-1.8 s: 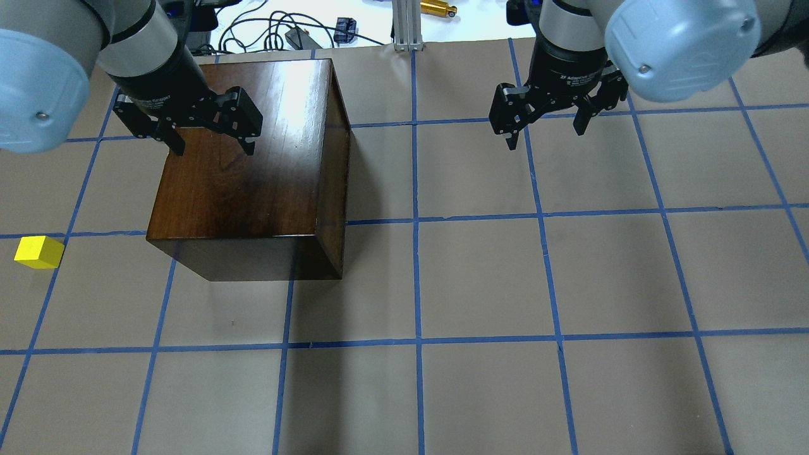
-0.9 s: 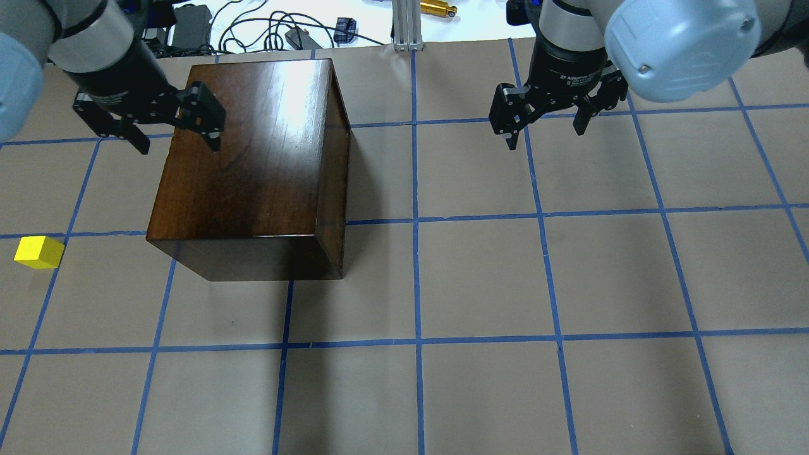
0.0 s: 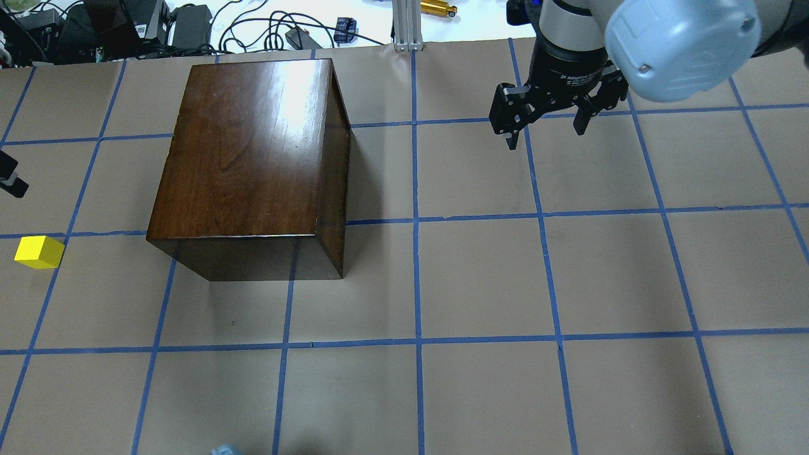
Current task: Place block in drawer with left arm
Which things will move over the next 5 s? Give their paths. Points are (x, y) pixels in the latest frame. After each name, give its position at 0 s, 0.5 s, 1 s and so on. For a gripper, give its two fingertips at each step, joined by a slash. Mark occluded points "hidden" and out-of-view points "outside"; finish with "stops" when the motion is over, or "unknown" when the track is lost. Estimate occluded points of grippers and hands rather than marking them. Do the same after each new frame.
wooden drawer with metal handle: hidden hidden hidden hidden hidden hidden hidden (206, 167) (194, 167) (175, 169) (160, 170)
left gripper: (0, 202)/(23, 195) (1, 203)/(37, 199) (15, 201)/(59, 198) (61, 192)/(100, 185) (108, 184)/(141, 173) (137, 181)/(165, 166) (146, 184)/(170, 166) (152, 185)/(173, 166) (134, 188)/(153, 168) (107, 195)/(124, 175) (90, 200)/(107, 181)

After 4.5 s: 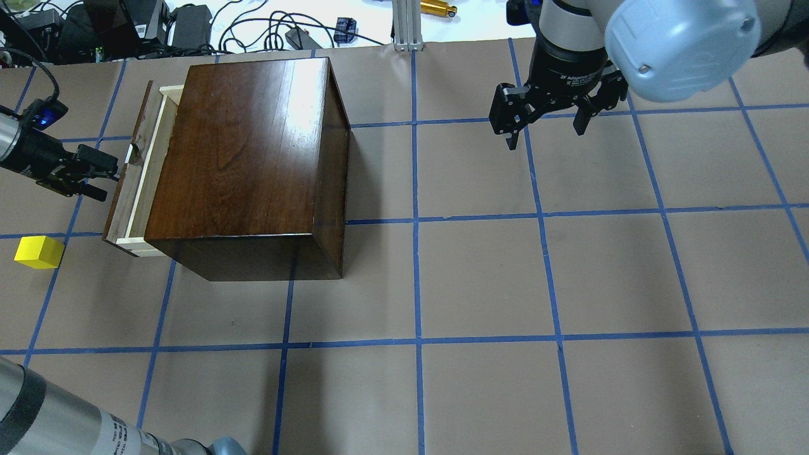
wooden drawer with metal handle: (173, 169) (158, 170) (141, 172) stops
left gripper: (105, 196)/(121, 176) (87, 201)/(104, 182) (58, 204)/(77, 187) (29, 198)/(49, 185) (0, 192)/(23, 183) (1, 188)/(44, 177) (30, 176)/(89, 166) (121, 151)/(187, 145) (153, 140)/(222, 135) (150, 138)/(218, 133) (143, 138)/(210, 132)

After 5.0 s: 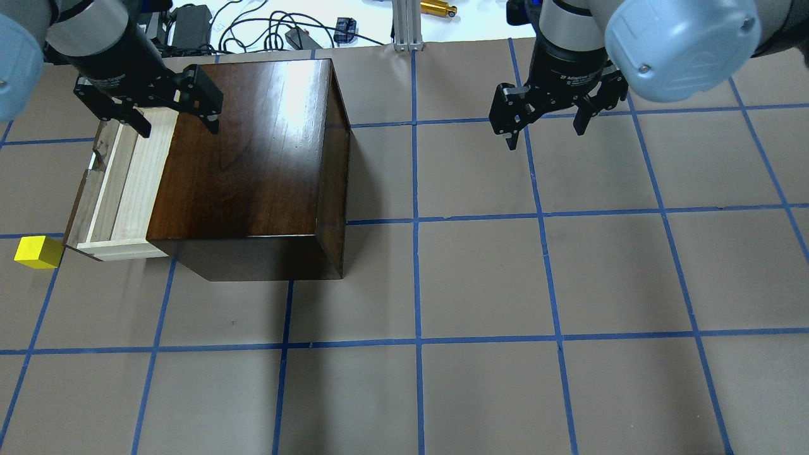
left gripper: (147, 136)/(215, 131) (89, 156)/(132, 148) (32, 176)/(50, 165) (0, 187)/(4, 174) outside outside outside outside (33, 228)/(15, 270) (46, 232)/(27, 274) (55, 234)/(36, 274)

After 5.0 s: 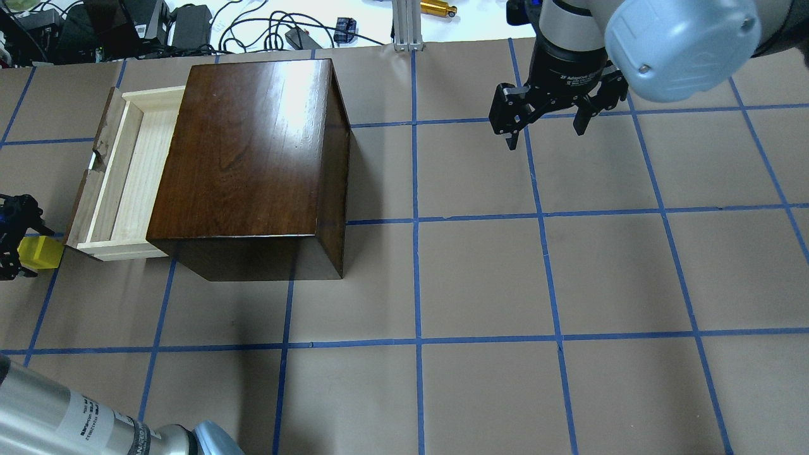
yellow block: (39, 252) (41, 251) (42, 249) (39, 248) (16, 221) (12, 155) (74, 134) (135, 151) (147, 166) stops
left gripper: (54, 234)/(35, 274) (56, 235)/(39, 271) (49, 233)/(38, 265) (45, 230)/(36, 264) (19, 202)/(14, 240) (8, 133)/(9, 178) (69, 111)/(73, 156) (132, 129)/(135, 172) (155, 146)/(147, 185) (143, 143)/(130, 187) (125, 135)/(109, 184)

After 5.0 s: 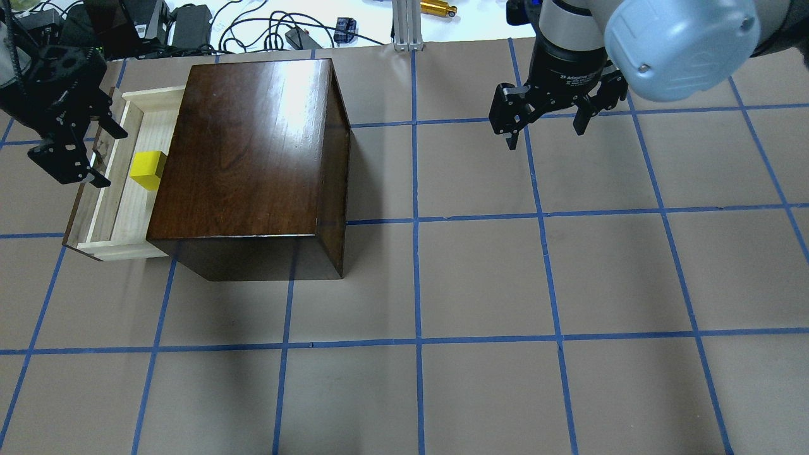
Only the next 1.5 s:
left gripper: (124, 135)/(106, 185) (135, 136)/(146, 181) (176, 134)/(224, 159) (181, 140)/(246, 145)

